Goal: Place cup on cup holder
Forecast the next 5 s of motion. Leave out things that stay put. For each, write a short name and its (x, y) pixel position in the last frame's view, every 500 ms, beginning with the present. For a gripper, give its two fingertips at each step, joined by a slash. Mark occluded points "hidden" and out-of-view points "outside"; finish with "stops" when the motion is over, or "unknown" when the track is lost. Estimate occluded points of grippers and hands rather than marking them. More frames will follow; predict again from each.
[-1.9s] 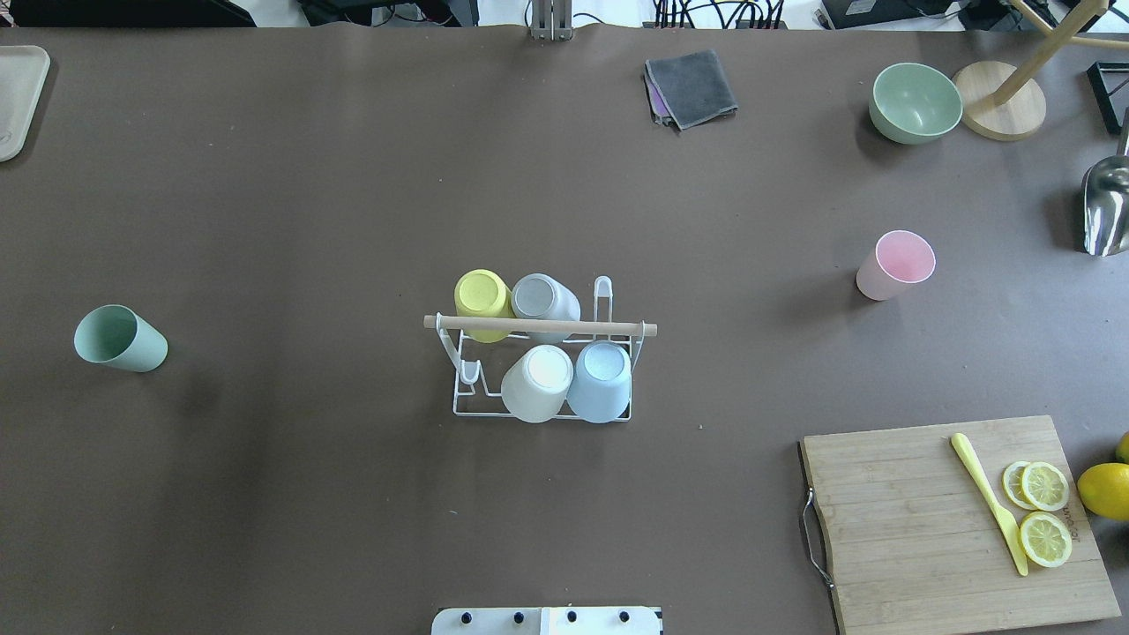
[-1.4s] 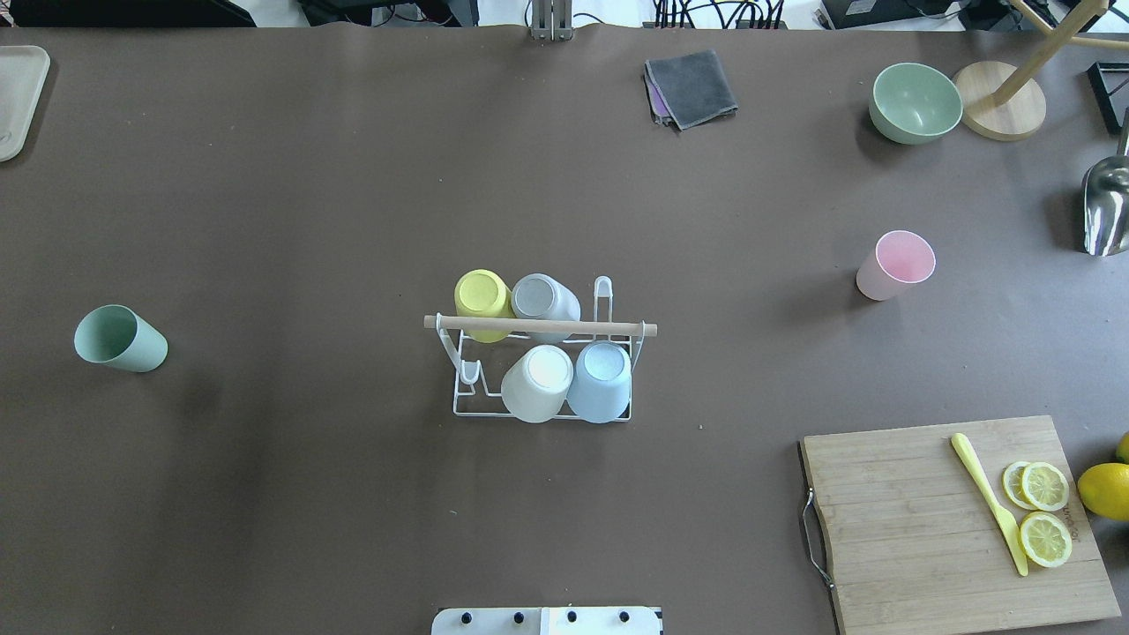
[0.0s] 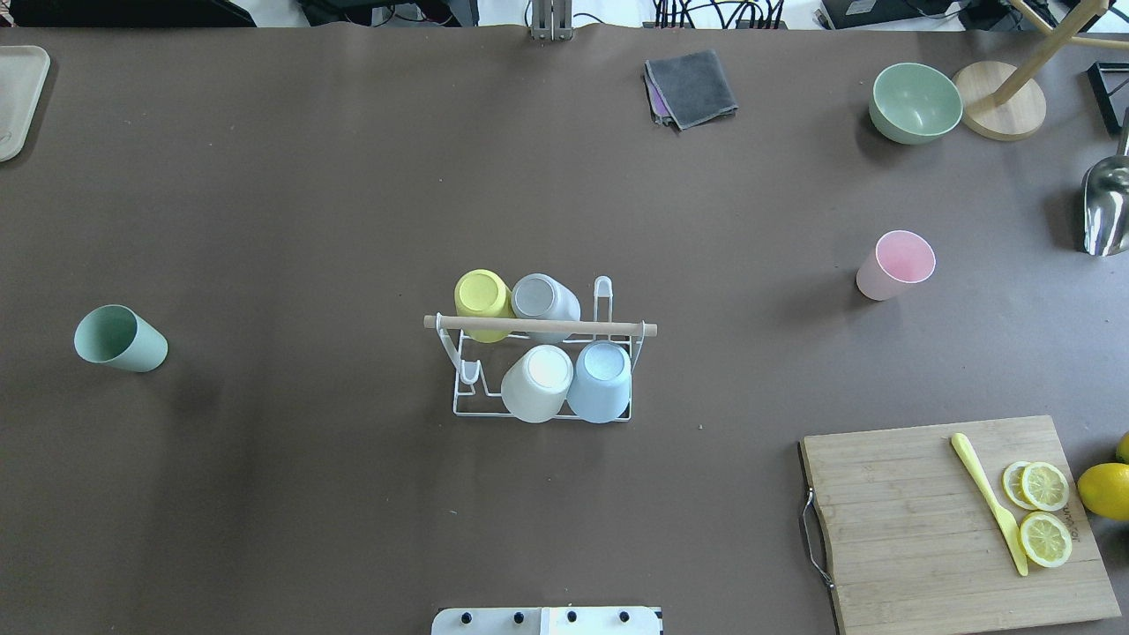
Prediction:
robot's left gripper: outside outside outside outside outside outside/(49, 224) (19, 219)/(90, 235) (69, 230)/(132, 256) (104, 260)/(157, 291) stops
robot's right gripper: outside outside outside outside (1076, 185)/outside (983, 149)/(1051, 140) (916, 144)/(982, 138) (859, 166)/(922, 159) (858, 187)/(914, 173) (848, 221)/(905, 211) (860, 244)/(914, 233)

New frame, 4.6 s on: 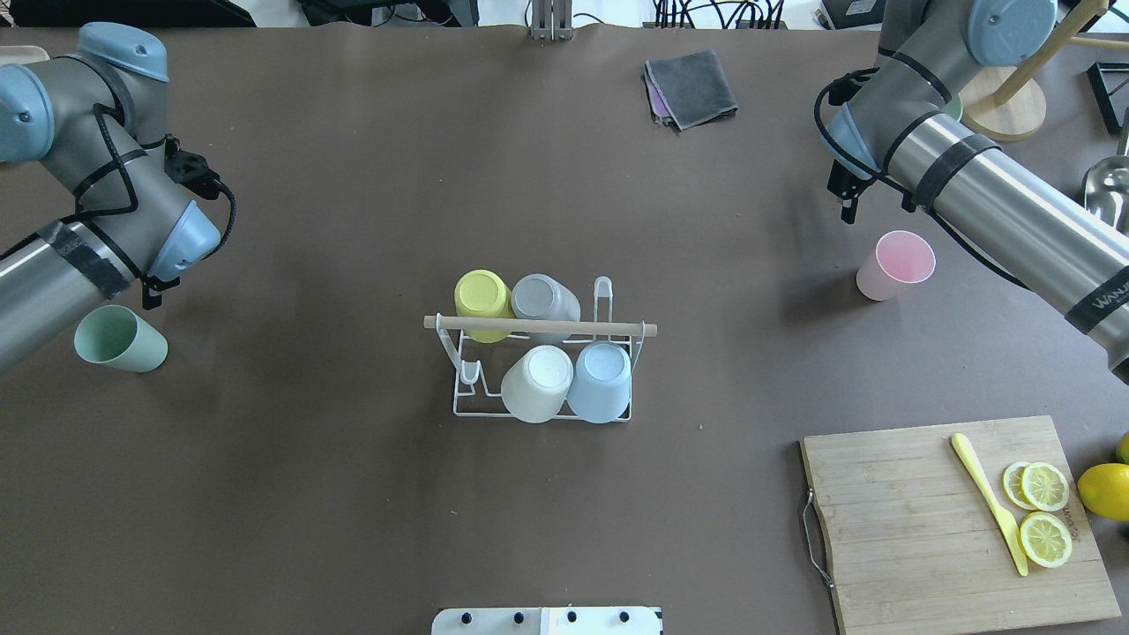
robot's left gripper: (103, 268)/(147, 301) (112, 265)/(156, 297) (119, 279)/(166, 309) (128, 294)/(175, 325) (117, 298)/(161, 333) (111, 305)/(155, 340) (109, 308)/(152, 344) (104, 312)/(145, 350) (94, 313)/(134, 352) (95, 316)/(136, 354) (98, 320)/(141, 359)
robot's right gripper: (850, 229)/(906, 219) (857, 248)/(912, 236) (846, 259)/(900, 246) (840, 268)/(893, 253) (850, 270)/(903, 253) (855, 276)/(907, 259) (860, 279)/(912, 262) (862, 283)/(914, 266) (860, 286)/(914, 270) (858, 287)/(909, 271) (866, 283)/(904, 269)

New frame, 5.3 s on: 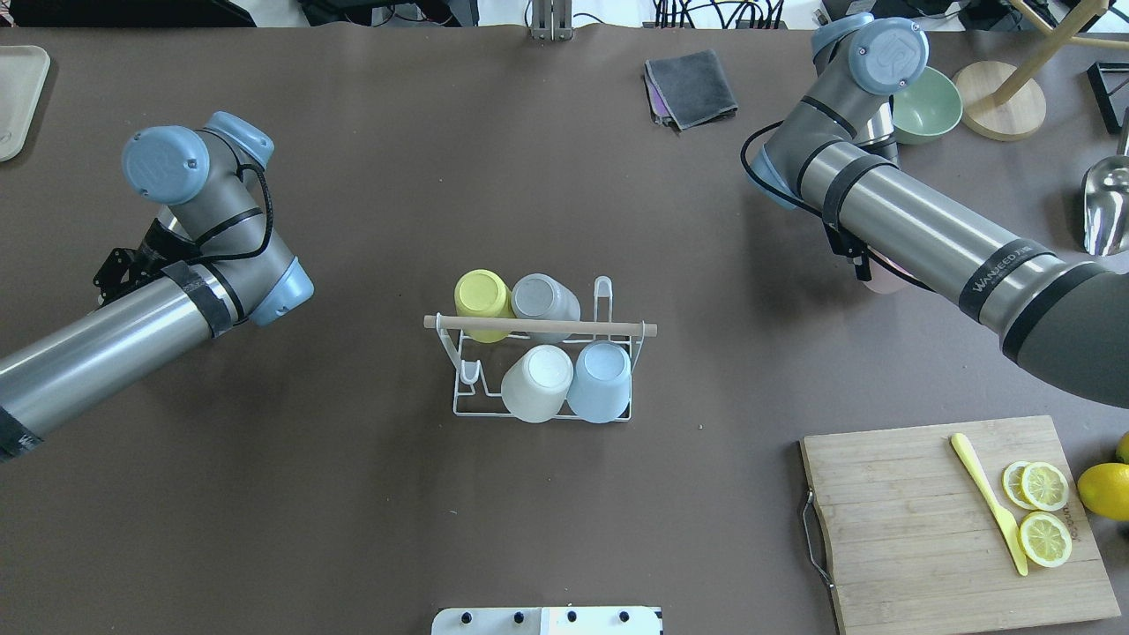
mint green cup: hidden (120, 339) (120, 339) hidden hidden hidden (238, 220) (317, 208) (361, 239) (387, 272) (404, 338)
pink cup: (896, 259) hidden (910, 168) (929, 152) (947, 136) (867, 117) (784, 108) (766, 116) (722, 140) (691, 151) (657, 187)
robot's left gripper: (94, 319)/(136, 360) (93, 321)/(135, 361) (93, 324)/(132, 362) (96, 321)/(127, 351) (114, 264)/(145, 298) (140, 227)/(178, 263) (211, 206)/(250, 239) (315, 197)/(352, 234) (364, 232)/(404, 271) (376, 260)/(420, 298) (389, 318)/(438, 354)
robot's right gripper: (867, 268)/(905, 252) (878, 218)/(918, 202) (881, 181)/(919, 162) (898, 165)/(935, 143) (903, 145)/(938, 118) (820, 122)/(854, 95) (744, 107)/(777, 82) (725, 112)/(754, 89) (678, 148)/(705, 126) (661, 133)/(684, 112) (626, 174)/(644, 151)

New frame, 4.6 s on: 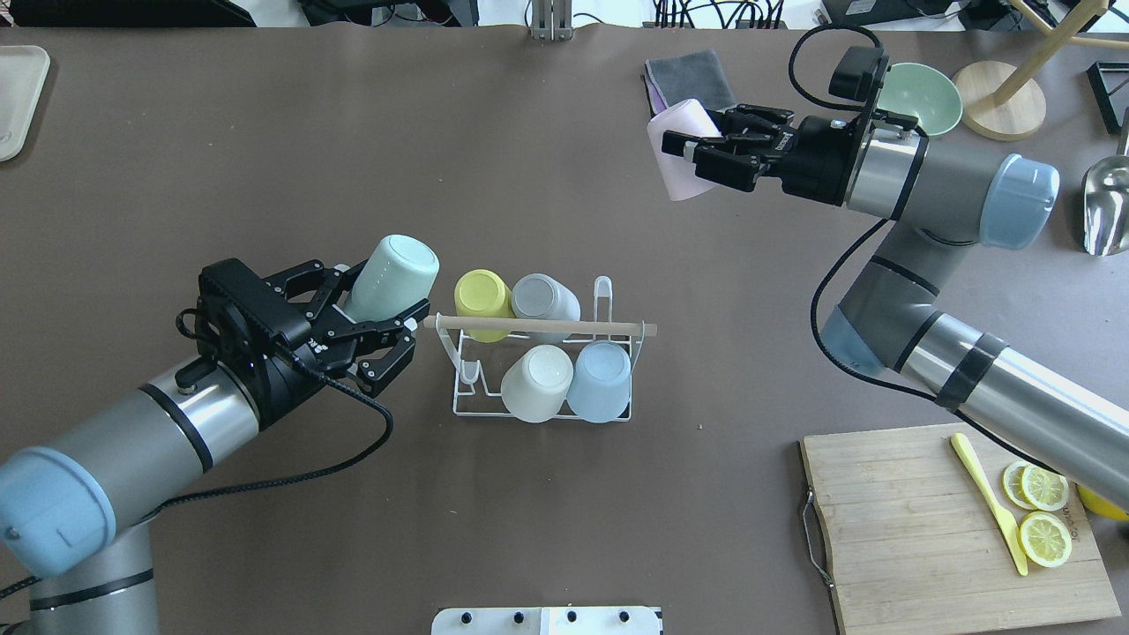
mint green cup: (392, 280) (409, 361) (419, 354) (429, 339) (444, 329) (459, 320) (463, 332) (468, 343) (465, 357) (466, 367) (466, 367)
pink cup: (686, 150) (646, 202) (628, 201) (612, 196) (599, 200) (588, 206) (589, 221) (590, 236) (592, 246) (598, 256) (600, 259)
robot's left gripper: (380, 274)/(426, 311) (392, 341)/(441, 376) (396, 357)/(445, 389) (408, 319)/(460, 349) (420, 300)/(472, 327) (439, 302)/(490, 328) (447, 308)/(497, 334) (445, 313)/(495, 338) (431, 312)/(500, 348) (411, 269)/(485, 308) (376, 184)/(445, 234)
robot's right gripper: (652, 140)/(674, 118) (621, 186)/(638, 162) (609, 183)/(627, 156) (588, 182)/(611, 154) (579, 169)/(603, 140) (559, 197)/(583, 164) (559, 224)/(582, 187) (561, 233)/(583, 195) (562, 241)/(584, 203) (567, 252)/(588, 213) (569, 255)/(589, 216)

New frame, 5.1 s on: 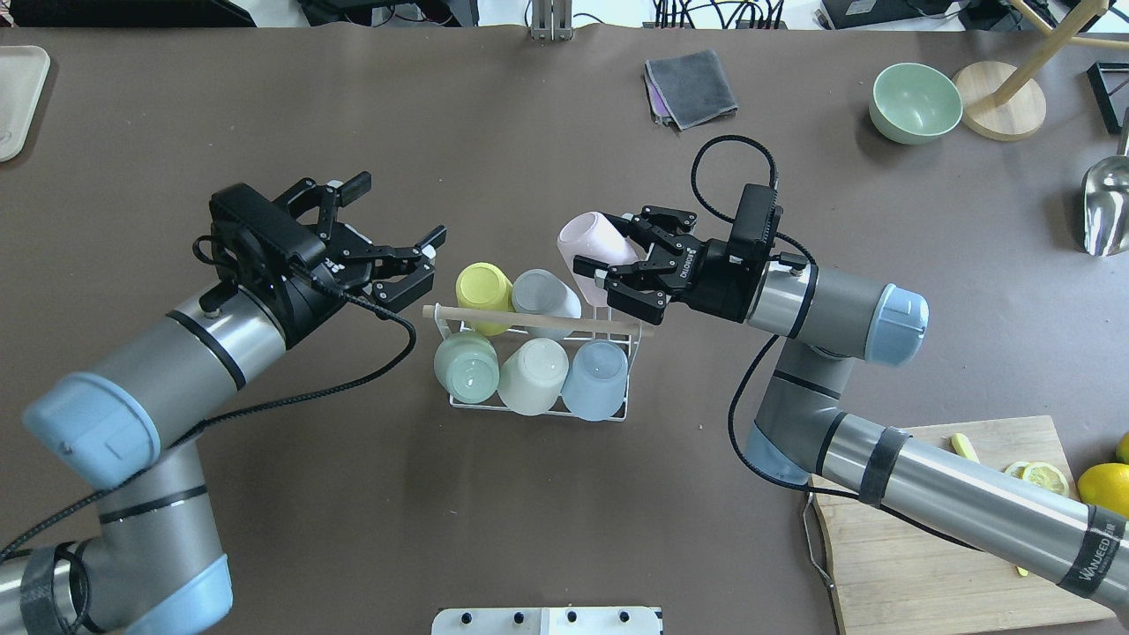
pink cup: (600, 259) (600, 261) (600, 264) (601, 266) (600, 290) stops
robot's left gripper: (370, 175)/(438, 226) (250, 101)/(312, 145) (4, 103)/(79, 122) outside outside outside outside outside outside outside outside
robot's right gripper: (569, 255)/(590, 216) (570, 256)/(591, 218) (569, 262)/(589, 223) (569, 263)/(590, 224) (577, 265)/(597, 224) (585, 270)/(612, 215) (606, 193)/(641, 144) (648, 96)/(700, 66) (720, 105)/(783, 84) (864, 176)/(933, 157) (1026, 212)/(1102, 184)

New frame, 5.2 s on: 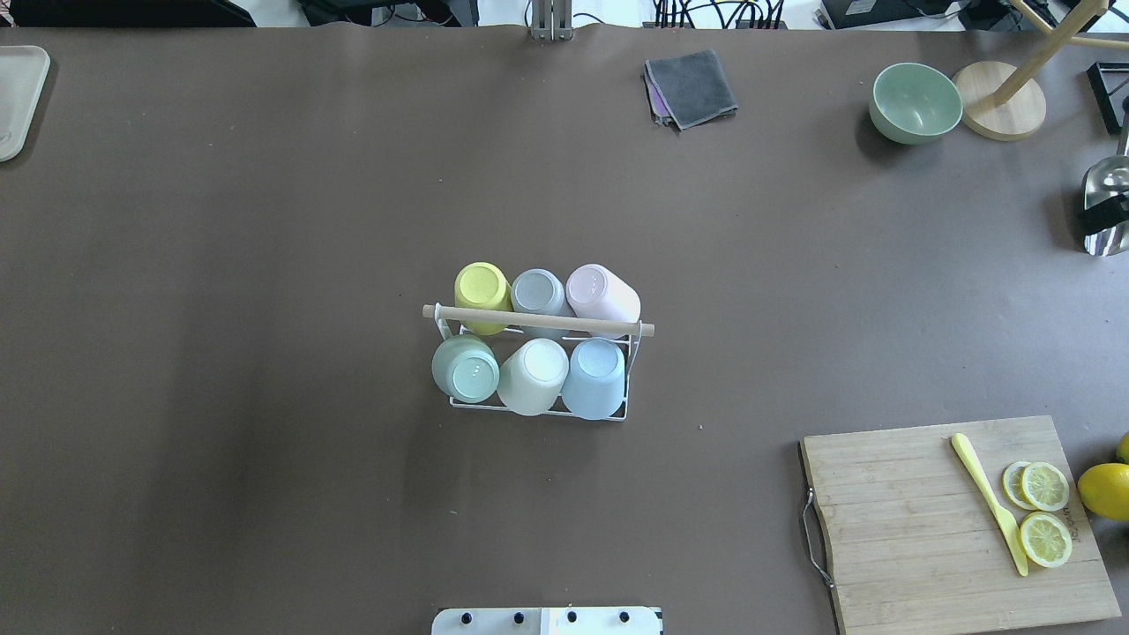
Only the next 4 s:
robot's right gripper: (1083, 224)/outside outside outside outside stops

